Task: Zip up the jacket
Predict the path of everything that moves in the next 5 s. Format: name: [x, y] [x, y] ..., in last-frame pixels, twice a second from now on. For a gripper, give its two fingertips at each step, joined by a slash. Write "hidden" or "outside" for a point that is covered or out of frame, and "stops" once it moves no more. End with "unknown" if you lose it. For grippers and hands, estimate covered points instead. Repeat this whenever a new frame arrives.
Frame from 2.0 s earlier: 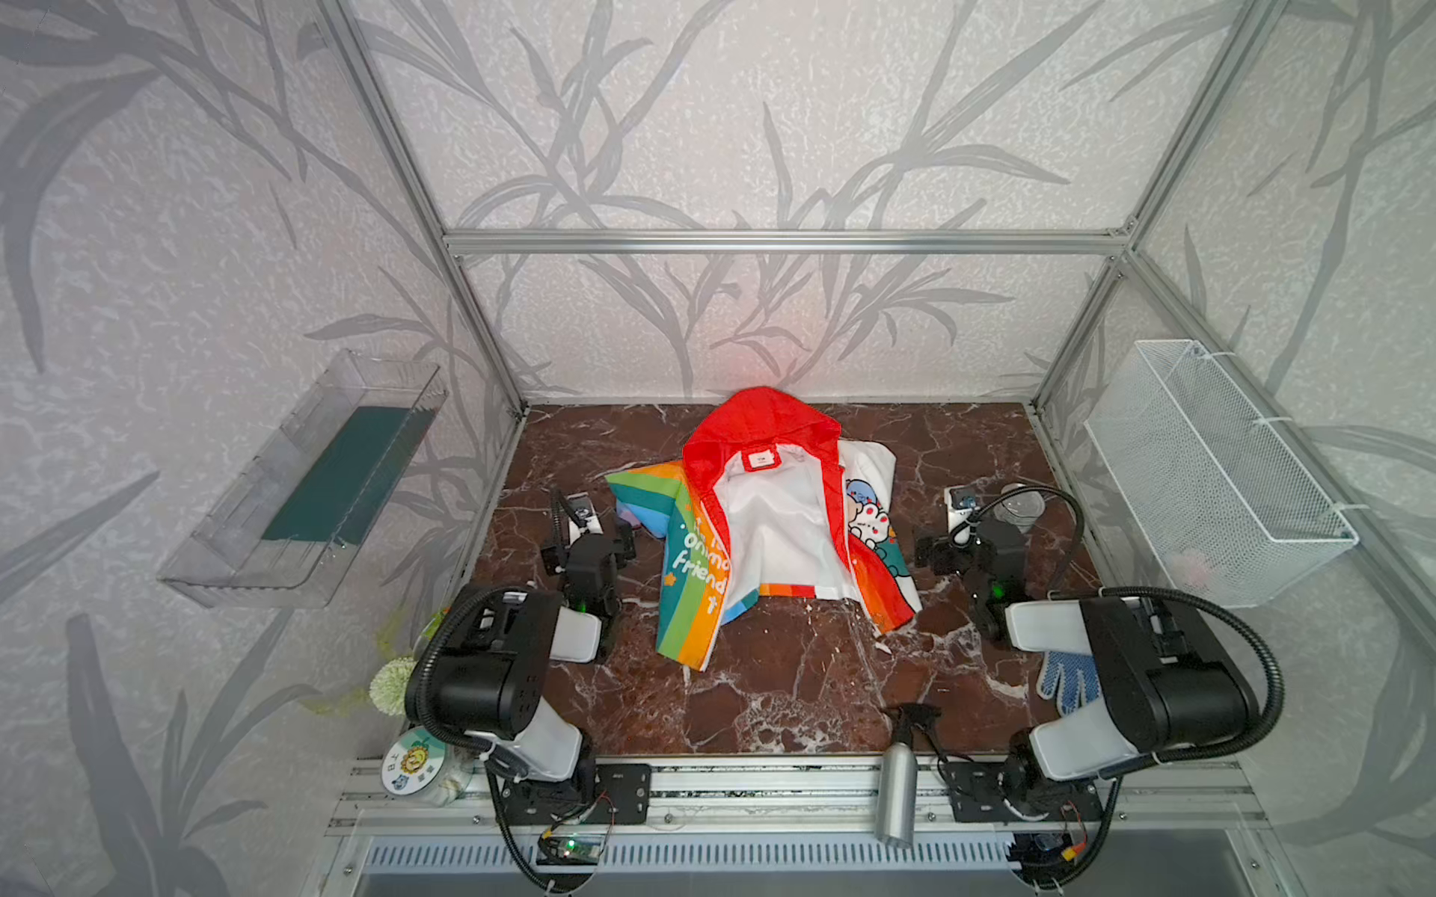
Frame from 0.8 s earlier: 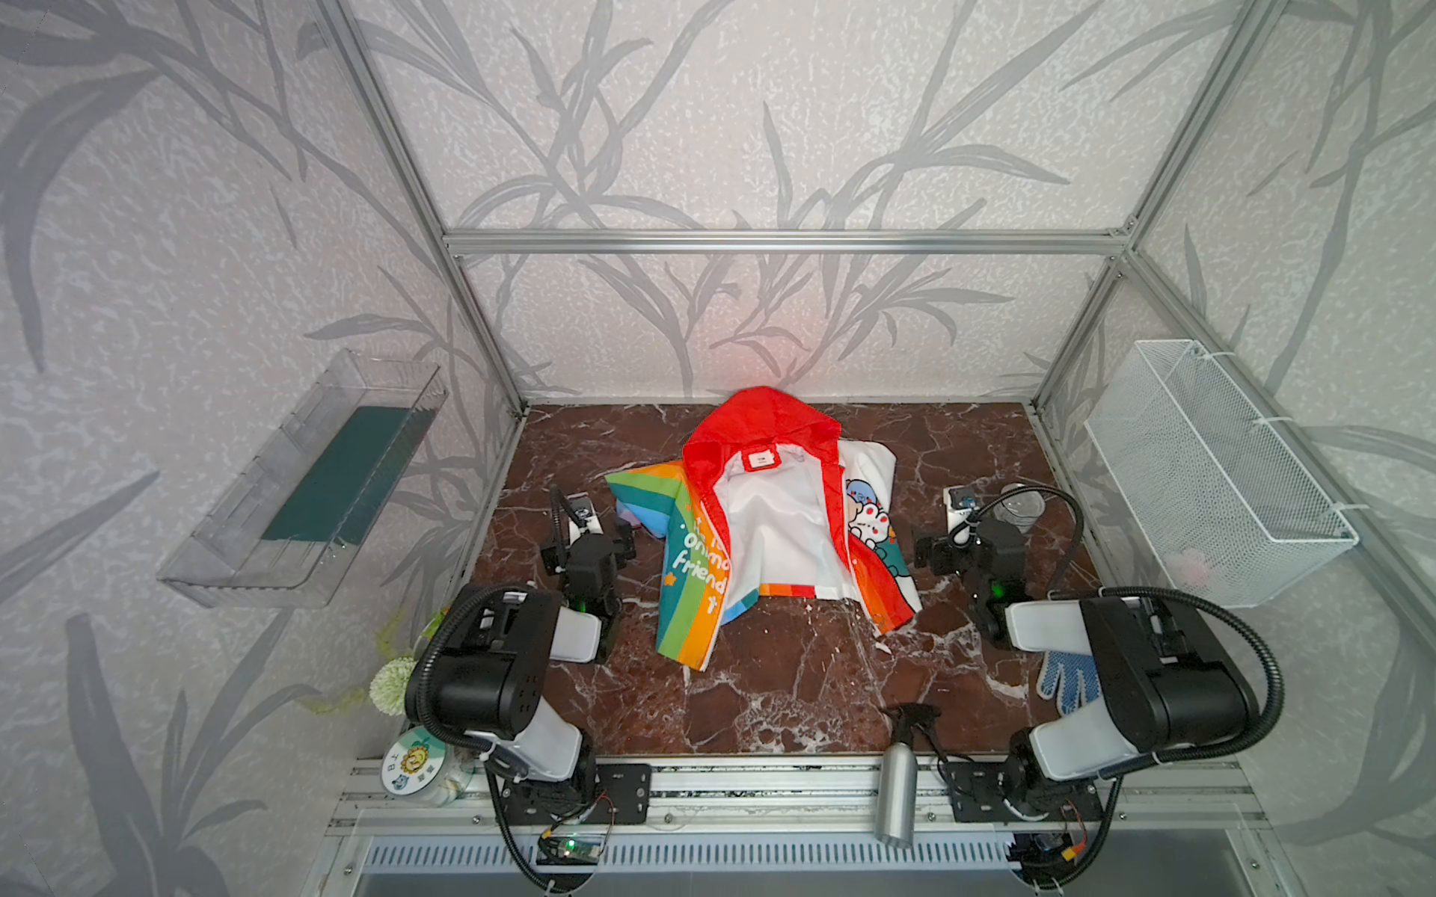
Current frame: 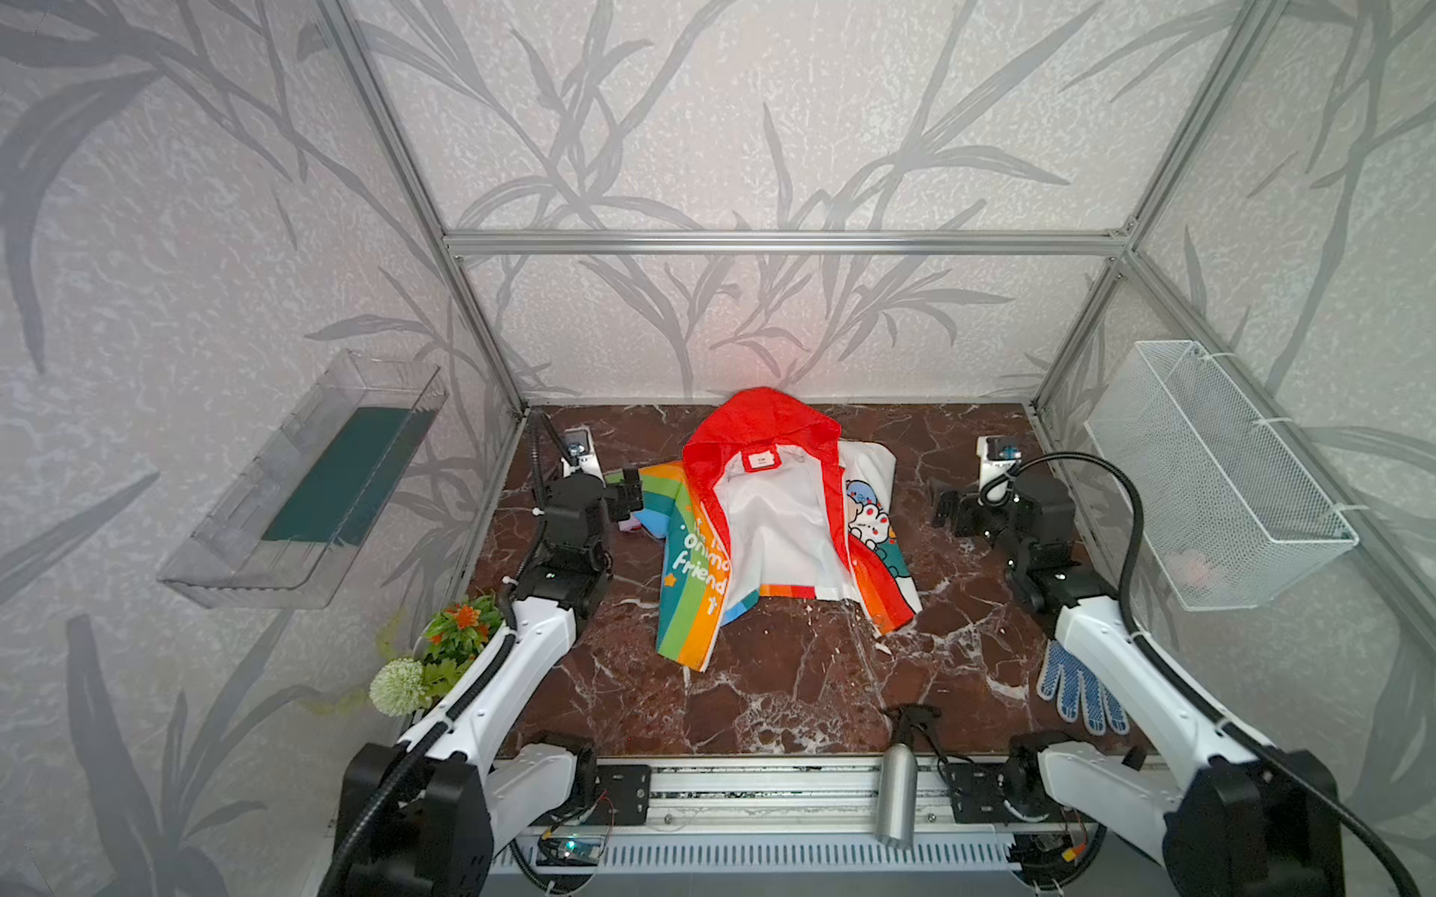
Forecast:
robot's left gripper: [561, 469]/[624, 461] [747, 547]/[788, 543] [826, 572]/[849, 569] [847, 566]/[866, 563] [850, 573]/[864, 570] [868, 544]/[868, 544] [875, 534]/[876, 534] [883, 506]/[884, 506] [875, 505]/[876, 504] [864, 493]/[865, 493] [859, 489]/[860, 489]
robot's right gripper: [929, 484]/[986, 480] [901, 589]/[949, 610] [907, 578]/[953, 602] [917, 569]/[961, 595] [921, 565]/[963, 592] [901, 582]/[923, 614] [874, 587]/[888, 613] [841, 579]/[858, 598] [828, 555]/[844, 563] [840, 545]/[852, 547] [841, 550]/[845, 551]

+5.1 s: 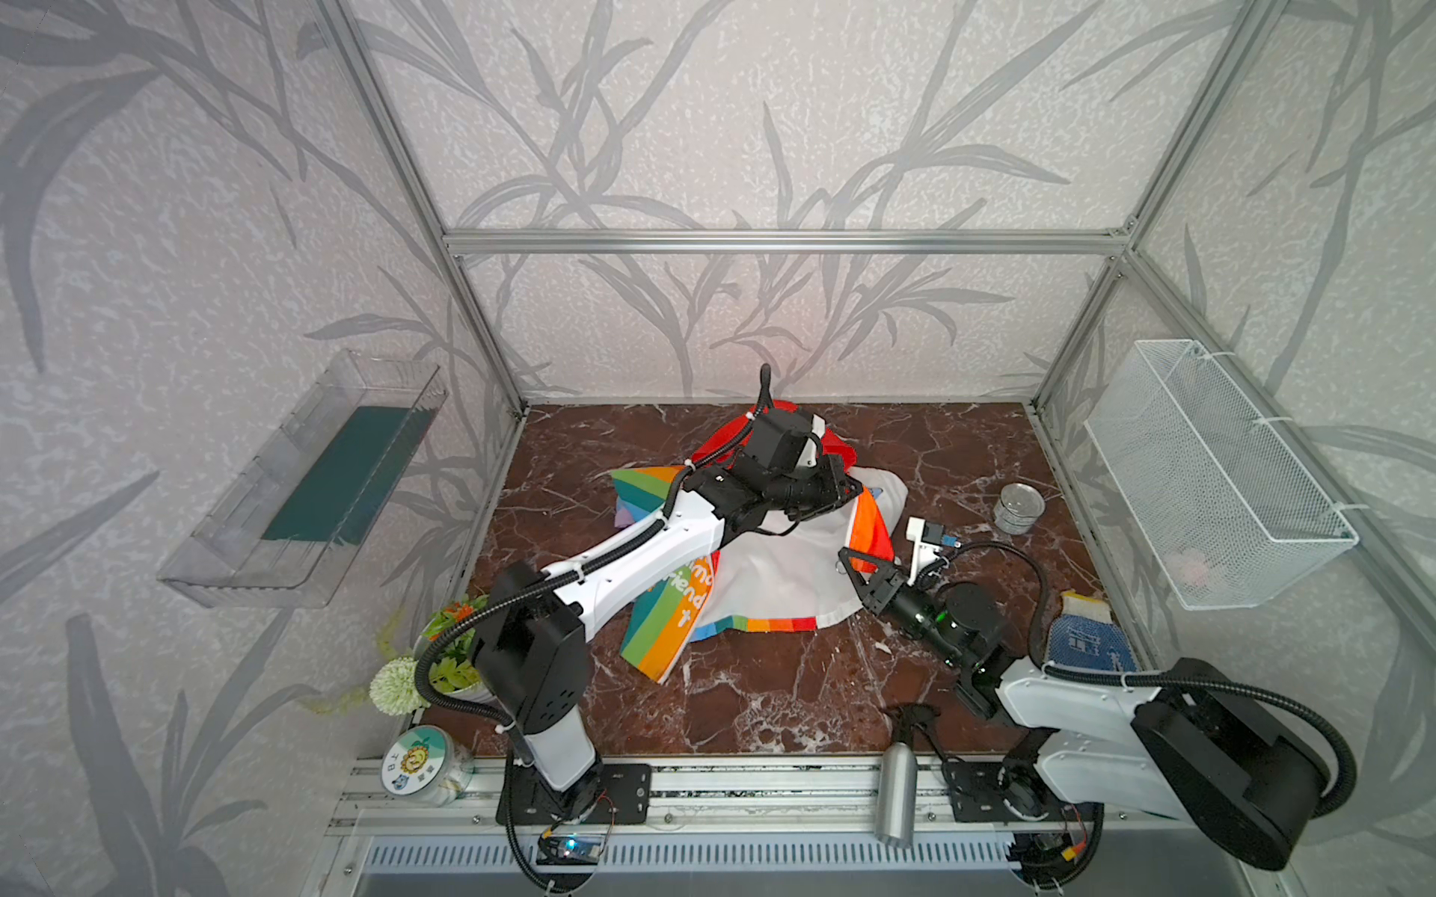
robot's left gripper: [859, 489]/[860, 488] [837, 495]/[858, 486] [679, 569]/[710, 552] [627, 643]/[661, 632] [688, 587]/[712, 587] [710, 576]/[721, 577] [720, 542]/[720, 542] [727, 515]/[756, 517] [723, 597]/[751, 585] [683, 655]/[710, 629] [689, 643]/[706, 623]
robot's right gripper: [840, 552]/[843, 552] [837, 552]/[837, 552] [840, 547]/[841, 547] [832, 556]/[832, 556] [830, 554]/[831, 555] [840, 549]/[841, 549] [840, 550]/[840, 550] [837, 558]/[838, 558] [818, 569]/[819, 569] stops

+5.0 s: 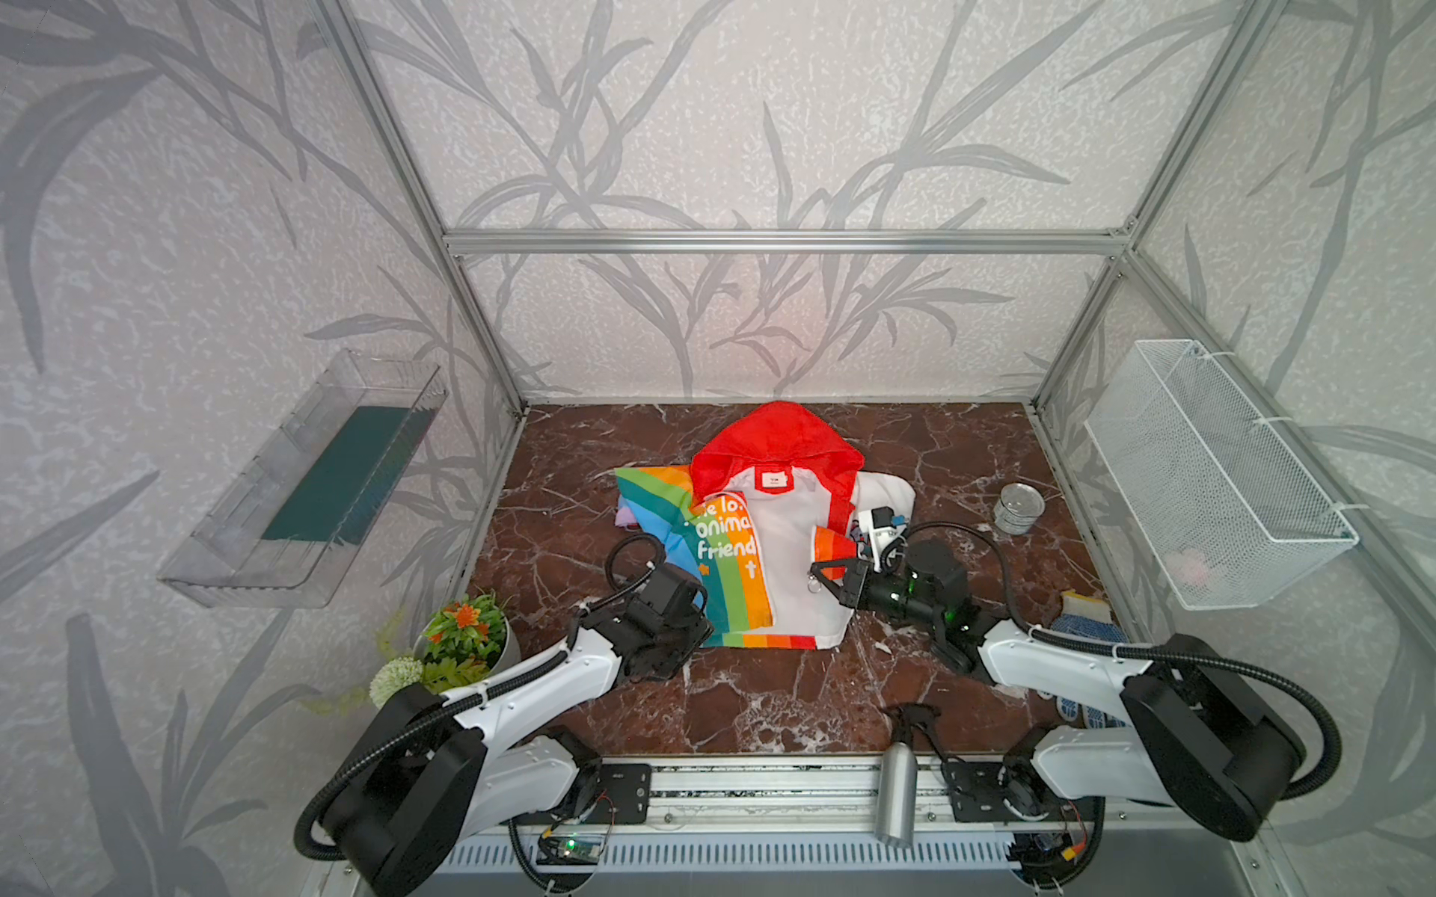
robot's left gripper: [688, 642]/[706, 623] [678, 625]/[680, 623] [650, 609]/[651, 609] [653, 596]/[653, 595] [633, 586]/[635, 563] [643, 642]/[648, 614] [655, 647]/[666, 620] [675, 646]/[689, 623] [689, 638]/[705, 619] [691, 634]/[691, 634] [689, 609]/[690, 609]
robot's right gripper: [812, 568]/[813, 569] [812, 569]/[813, 569] [772, 599]/[773, 599] [754, 599]/[755, 599] [745, 592]/[746, 593] [744, 591]/[744, 592] [743, 591]/[744, 591] [749, 592]/[750, 592] [754, 590]/[755, 590] stops

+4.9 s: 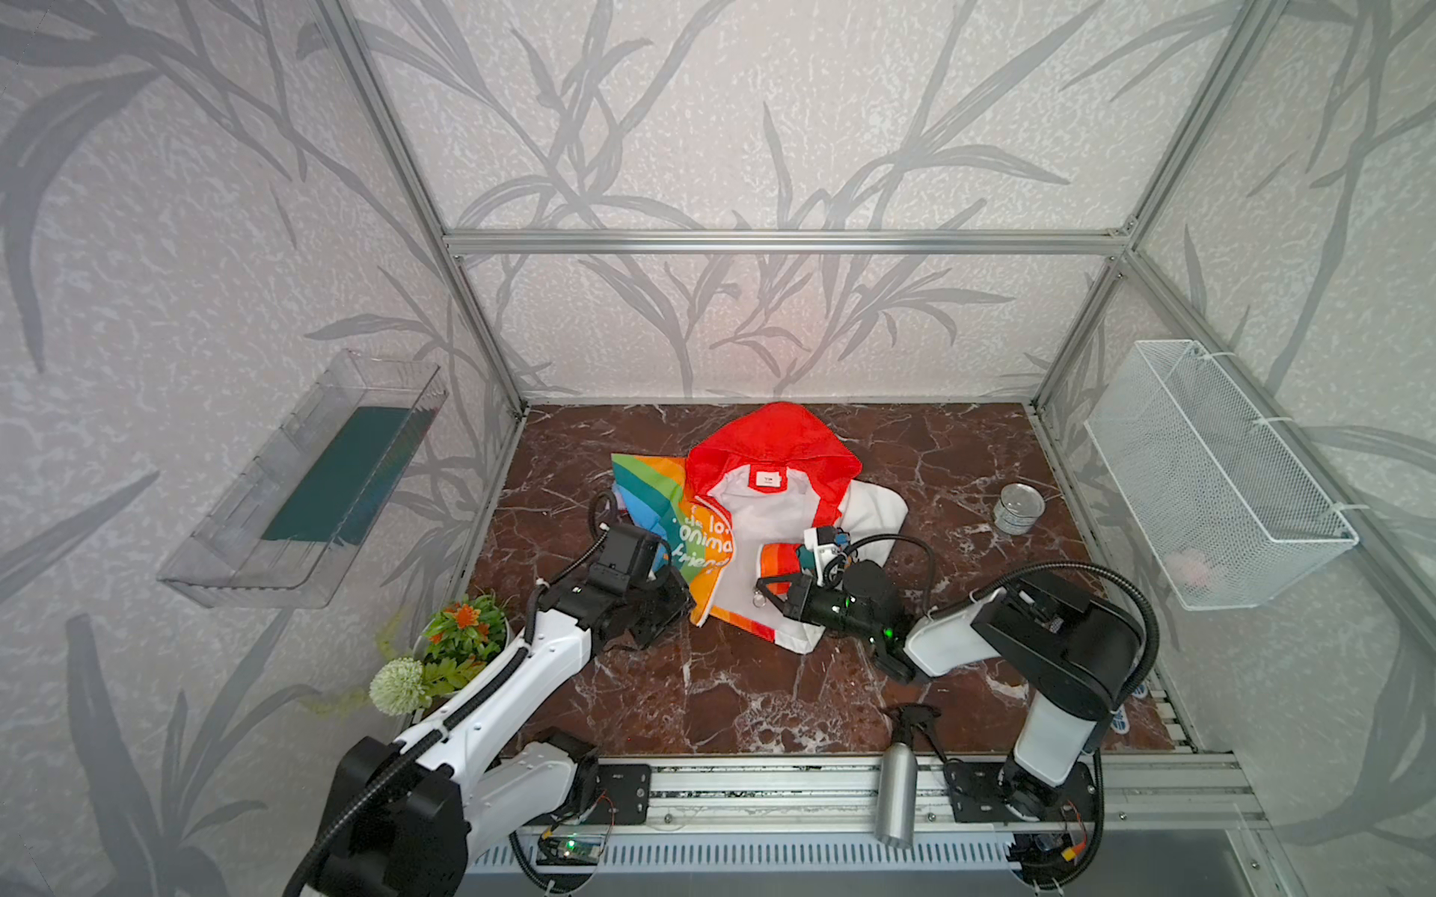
colorful hooded jacket: [754, 520] [747, 529] [749, 529] [765, 514] [790, 502] [767, 440] [763, 462] stops
robot's left gripper: [692, 607]/[692, 606] [679, 650]/[679, 649] [706, 573]/[707, 572] [723, 420]/[723, 419] [725, 296]/[725, 296] [715, 254]/[716, 254] [715, 252]/[715, 253] [733, 261]/[733, 262] [749, 265]/[749, 266] stops
robot's right gripper: [758, 584]/[759, 584] [764, 595]/[765, 595] [765, 566]/[766, 566] [806, 483]/[806, 481] [819, 371]/[820, 369] [813, 324]/[815, 321] [798, 317]/[799, 314] [806, 305]/[807, 302] stops

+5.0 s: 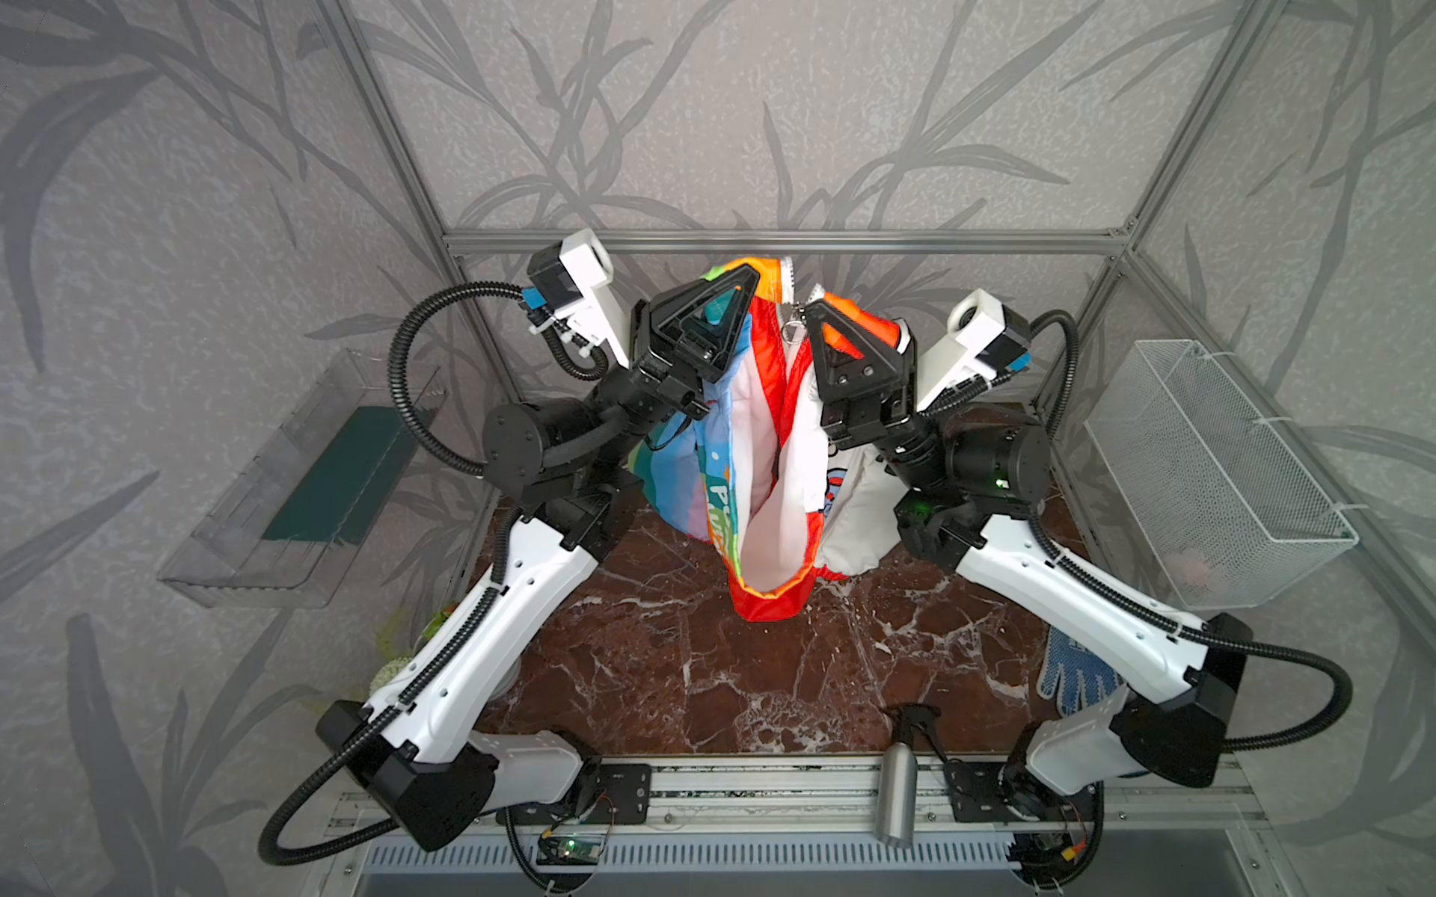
robot's left gripper: [750, 267]/[750, 268] [751, 269]/[751, 269] [754, 270]/[754, 271] [756, 271]/[756, 272] [755, 275]/[756, 276] [764, 282]/[764, 283] [760, 289]/[760, 289] [766, 296]/[766, 297] [763, 300]/[763, 301] stops

